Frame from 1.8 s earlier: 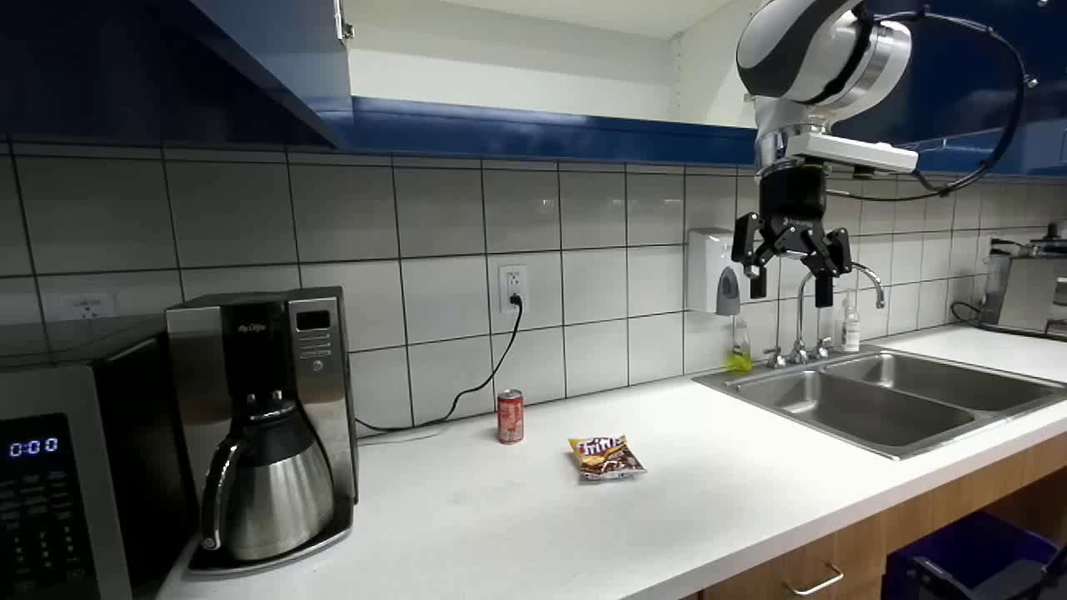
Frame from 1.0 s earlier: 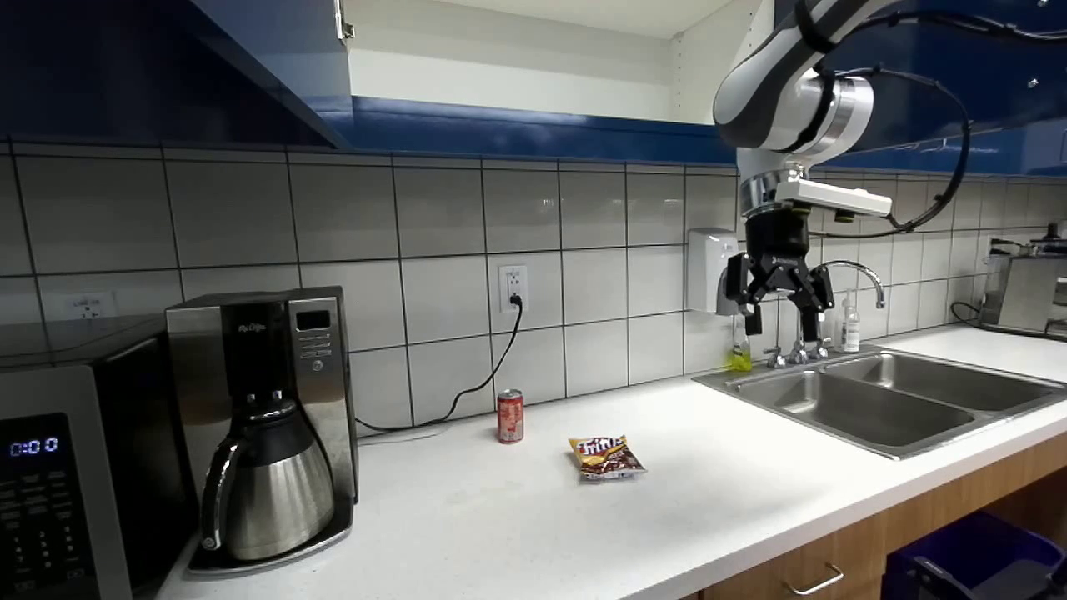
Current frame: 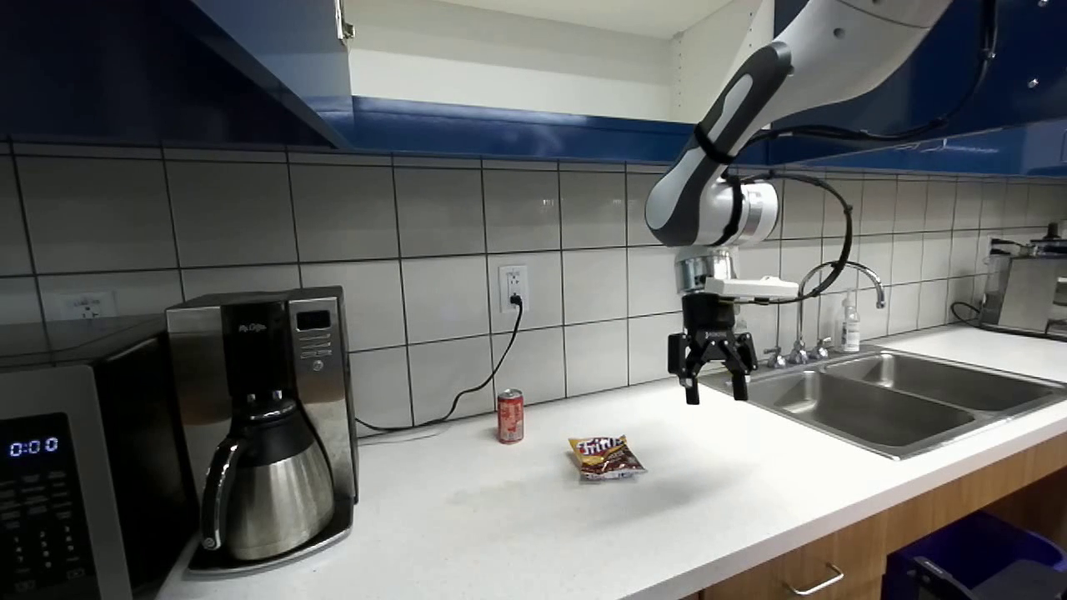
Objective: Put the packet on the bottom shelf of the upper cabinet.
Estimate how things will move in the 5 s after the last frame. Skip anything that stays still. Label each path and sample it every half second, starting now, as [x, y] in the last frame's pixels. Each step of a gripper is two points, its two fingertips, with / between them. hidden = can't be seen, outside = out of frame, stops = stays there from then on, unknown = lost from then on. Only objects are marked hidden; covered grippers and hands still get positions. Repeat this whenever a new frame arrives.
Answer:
gripper: [740, 400]/[698, 404] [734, 402]/[693, 407] [737, 411]/[696, 416] [717, 421]/[679, 428] [681, 432]/[646, 440] [669, 436]/[637, 446] [650, 433]/[619, 443] [639, 441]/[609, 451] [633, 445]/[603, 455] [628, 451]/[602, 461] [618, 455]/[608, 458]

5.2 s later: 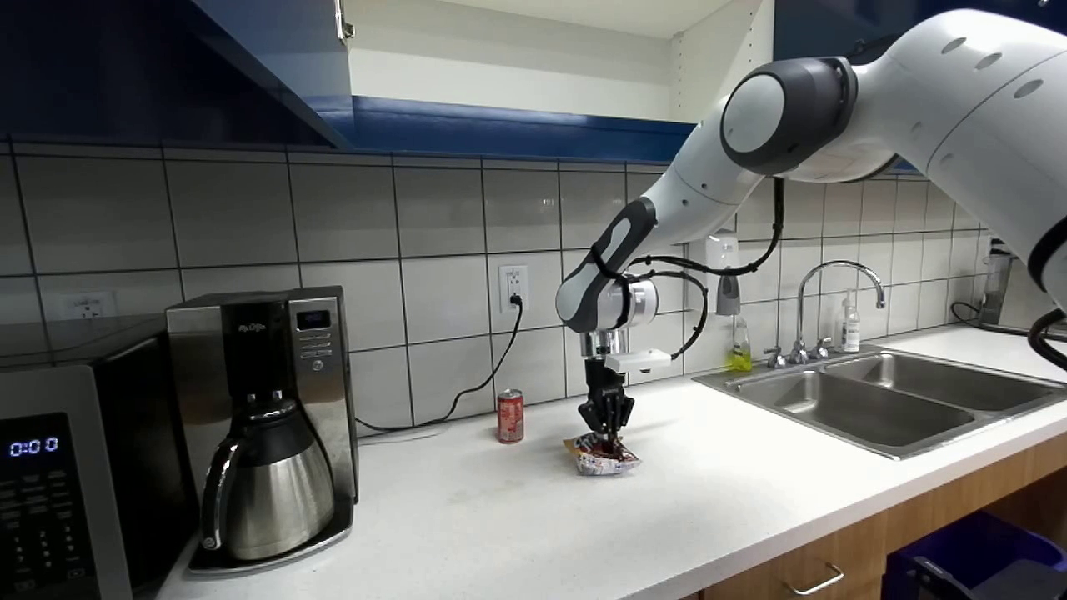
M&M's candy packet: [602, 455] [602, 453] [602, 450] [602, 439] [611, 438] [620, 437] [631, 438] [645, 444] [653, 436] [654, 417] [650, 384]
gripper: [613, 452]/[610, 453] [611, 449]/[611, 449] [611, 446]/[610, 446] [609, 435]/[609, 435] [612, 425]/[612, 425] [624, 423]/[624, 423] [637, 430]/[637, 431] [654, 438]/[654, 438] [663, 431]/[662, 431] [661, 413]/[660, 413] [660, 375]/[659, 375]

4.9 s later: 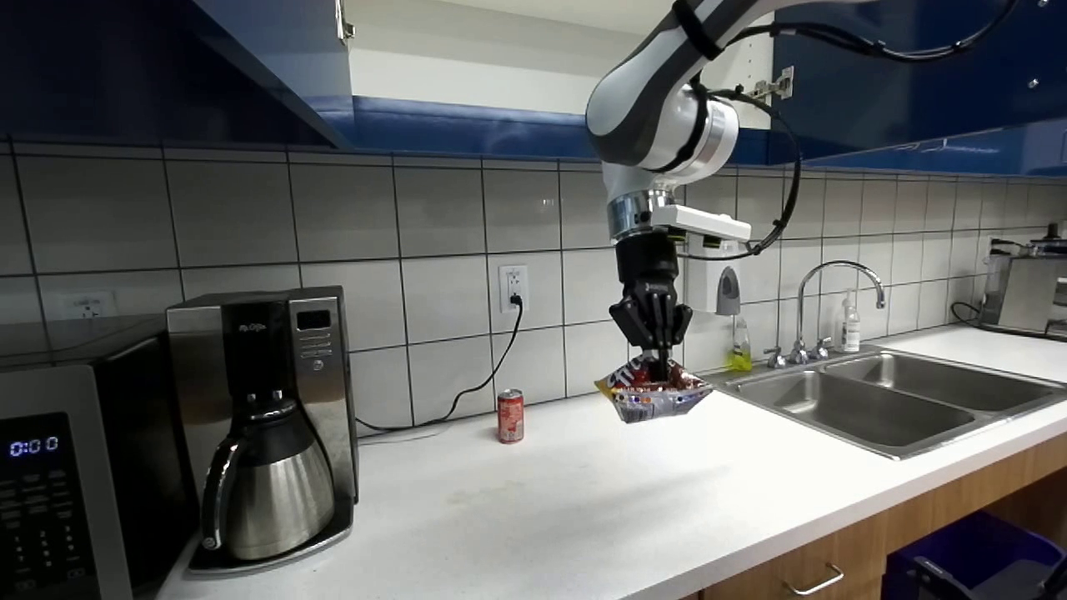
M&M's candy packet: [652, 390] [640, 345] [629, 304] [622, 270] [623, 236] [624, 208] [619, 183] [609, 157] [597, 133] [585, 114] [579, 93]
gripper: [662, 382]/[661, 382] [650, 331]/[649, 331] [638, 298]/[637, 298] [629, 263]/[629, 263] [632, 226]/[632, 226] [632, 202]/[631, 202] [623, 174]/[623, 174] [615, 147]/[614, 148] [603, 124]/[603, 124] [593, 107]/[592, 107] [583, 81]/[582, 81]

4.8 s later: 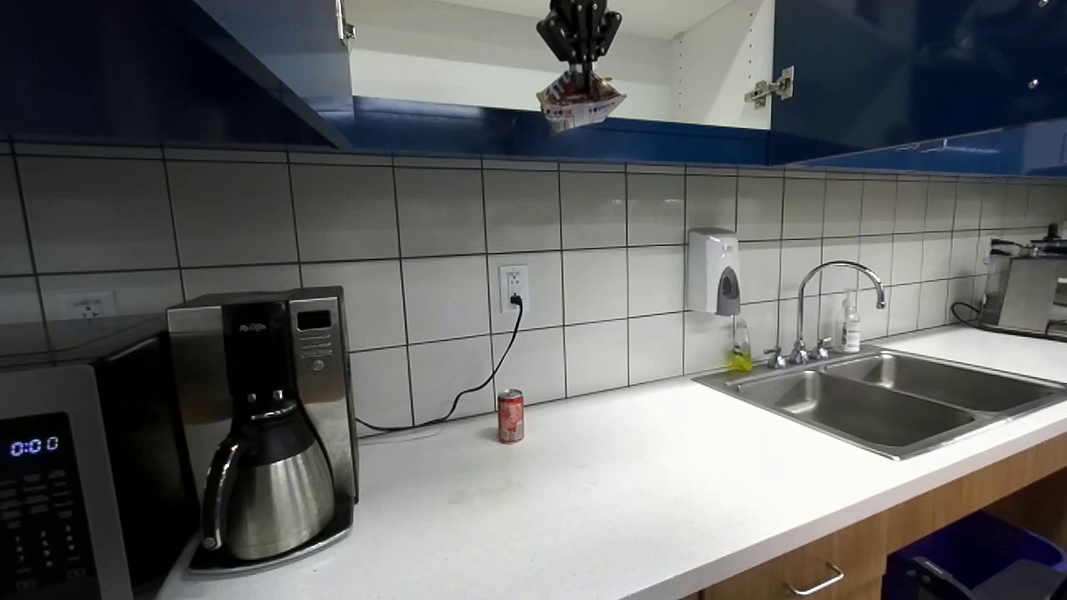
M&M's candy packet: [579, 102] [579, 81] [571, 77] [568, 82] [577, 92] [586, 99] stops
gripper: [585, 92]/[585, 92] [586, 71]/[586, 71] [578, 66]/[578, 66] [575, 74]/[574, 74] [586, 91]/[586, 92] [600, 98]/[593, 102] [614, 93]/[588, 109] [618, 87]/[585, 108] [617, 76]/[584, 96] [620, 61]/[586, 82] [627, 68]/[589, 88]

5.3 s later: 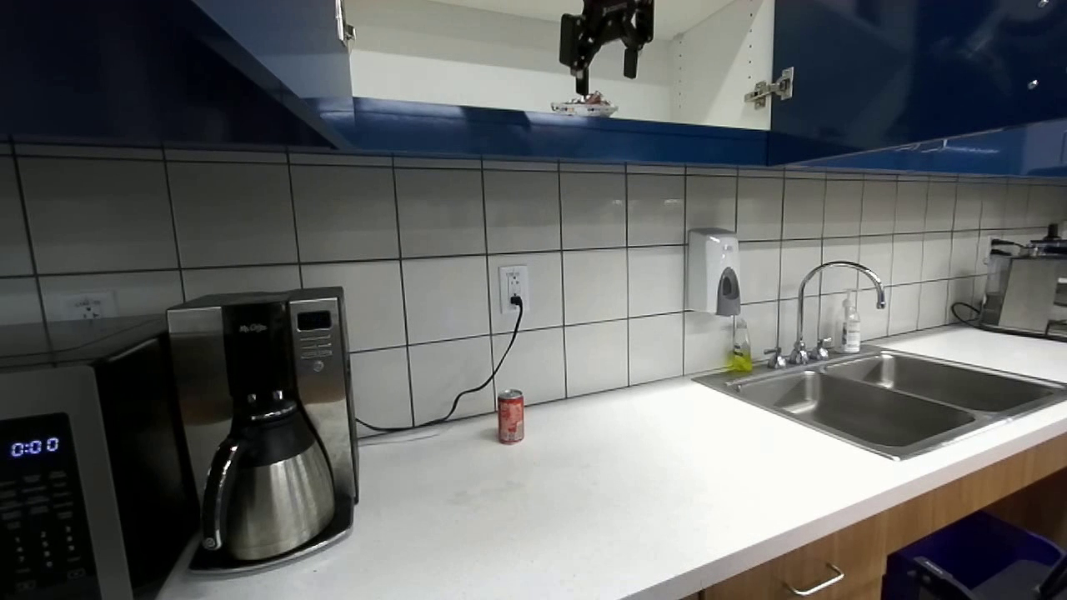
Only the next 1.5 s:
gripper: [626, 75]/[585, 92] [641, 121]/[593, 133] [673, 197]/[622, 205] [713, 291]/[660, 295]

